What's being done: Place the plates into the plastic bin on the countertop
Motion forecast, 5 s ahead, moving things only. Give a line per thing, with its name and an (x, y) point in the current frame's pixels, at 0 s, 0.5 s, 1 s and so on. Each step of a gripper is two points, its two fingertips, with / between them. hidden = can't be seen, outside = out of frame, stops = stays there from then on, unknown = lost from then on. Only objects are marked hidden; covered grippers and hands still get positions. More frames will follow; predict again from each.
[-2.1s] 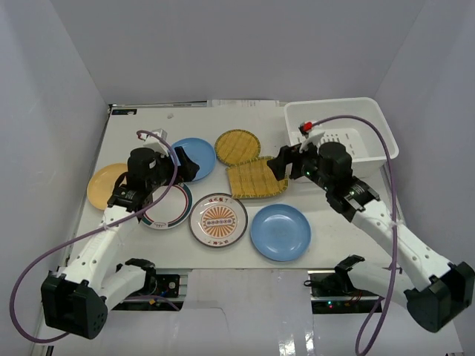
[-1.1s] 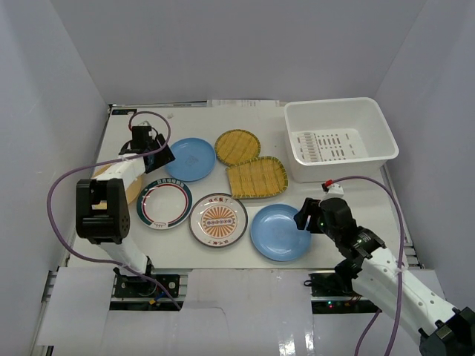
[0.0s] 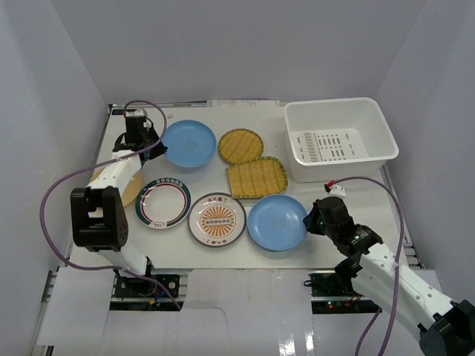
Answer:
blue plate: (189, 144) (205, 128) (235, 138) (271, 134) (283, 139) (301, 132) (329, 134) (328, 145) stops
blue plate: (278, 222) (281, 150) (324, 135) (327, 147) stops
yellow plate: (114, 187) (114, 187) (114, 187) (114, 187) (114, 187) (114, 187) (114, 187) (114, 187) (115, 187) (117, 184) (139, 163)
robot's left gripper: (164, 149)/(165, 148) (179, 134)/(179, 134) (207, 138)/(208, 138) (243, 131)/(243, 131) (256, 135)/(257, 135) (241, 140)/(259, 143) (172, 186)/(195, 185) (168, 191)/(187, 183) (109, 200)/(118, 181) (109, 217)/(113, 205) (108, 181)/(108, 181)
robot's right gripper: (305, 219)/(305, 220) (313, 150)/(314, 150) (354, 137)/(355, 138) (335, 118)/(356, 127) (306, 131)/(319, 133) (320, 123)/(322, 123) (344, 130)/(357, 141) (270, 153)/(284, 153) (258, 196)/(270, 191) (256, 207)/(266, 201) (245, 202)/(260, 194)

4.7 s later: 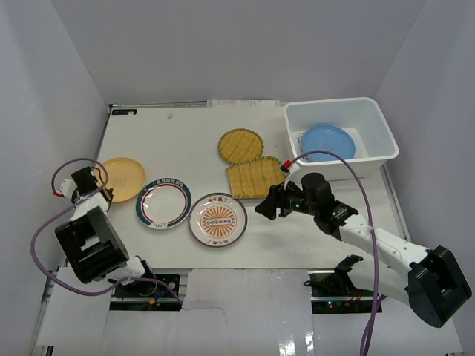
yellow plate: (120, 179) (156, 146) (193, 152) (272, 122) (336, 120) (332, 142) (333, 144) stops
orange sunburst plate: (218, 220) (218, 220) (218, 220) (218, 220) (218, 220) (218, 220) (218, 220) (217, 224) (223, 199) (275, 124) (314, 140)
green-rimmed white plate: (163, 203) (163, 203) (163, 203) (163, 203) (163, 203) (163, 203) (163, 203) (163, 203) (164, 197) (169, 187) (198, 166)
robot's left gripper: (107, 201)/(107, 201) (129, 152)/(129, 152) (176, 168)/(176, 168) (176, 169)/(190, 163) (157, 179)/(174, 167) (135, 205)/(153, 188) (133, 218)/(148, 200) (139, 230)/(151, 213) (145, 215)/(146, 212) (144, 204)/(144, 204) (157, 165)/(157, 165)
robot's right gripper: (255, 208)/(265, 202) (232, 181)/(247, 173) (220, 165)/(235, 159) (247, 142)/(249, 142) (348, 133)/(350, 135) (335, 129)/(351, 141) (254, 215)/(268, 214) (243, 222)/(247, 222) (239, 227)/(239, 228) (319, 120)/(319, 120) (348, 136)/(353, 142)

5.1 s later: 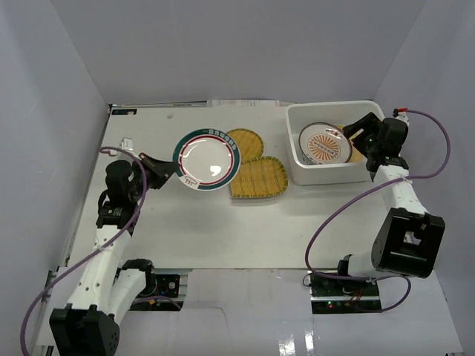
orange sunburst plate: (325, 145) (332, 145) (332, 145) (334, 145) (342, 144) stops
green-rimmed white plate: (206, 159) (267, 157) (280, 157) (325, 138) (324, 148) stops
scoop-shaped bamboo plate: (257, 178) (257, 178) (257, 178) (257, 178) (257, 178) (253, 185) (247, 203) (248, 212) (249, 208) (254, 194) (311, 151)
robot's left gripper: (178, 163)/(178, 163) (238, 149)/(238, 149) (239, 148)/(250, 145) (226, 172)/(240, 168) (225, 186)/(237, 183) (226, 188)/(229, 187) (225, 197)/(226, 196) (229, 199)/(229, 198) (230, 197)/(230, 197) (219, 180)/(229, 176) (214, 158)/(230, 151)
robot's right gripper: (345, 128)/(357, 140) (291, 137)/(305, 139) (302, 142)/(302, 142) (349, 136)/(350, 137) (338, 123)/(353, 135) (277, 177)/(293, 177) (270, 206)/(286, 206) (267, 213)/(282, 213) (264, 220)/(276, 217) (275, 192)/(276, 192) (347, 122)/(348, 123)

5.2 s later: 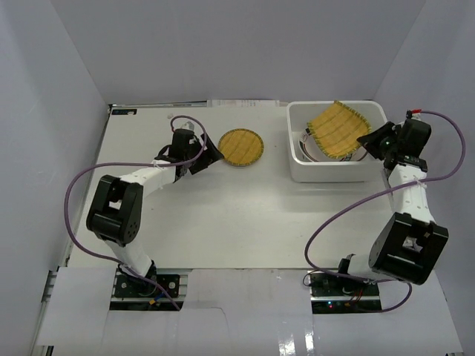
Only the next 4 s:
scoop-shaped bamboo plate: (339, 130) (341, 139) stops
round bamboo plate: (240, 147) (240, 147) (241, 147) (243, 147) (238, 153) (245, 153) (295, 133) (334, 128) (335, 139)
robot's left gripper: (207, 165)/(223, 156) (210, 158)/(225, 149) (217, 151)/(229, 143) (225, 145)/(225, 145) (217, 155)/(217, 155) (226, 150)/(226, 150) (210, 155)/(223, 158) (210, 165)/(226, 171) (204, 158)/(222, 162)
robot's right gripper: (359, 139)/(360, 140) (356, 130)/(371, 146) (353, 118)/(372, 131) (347, 134)/(358, 142) (270, 144)/(287, 142) (256, 157)/(266, 156) (320, 124)/(322, 125) (338, 135)/(349, 144) (355, 118)/(376, 132)

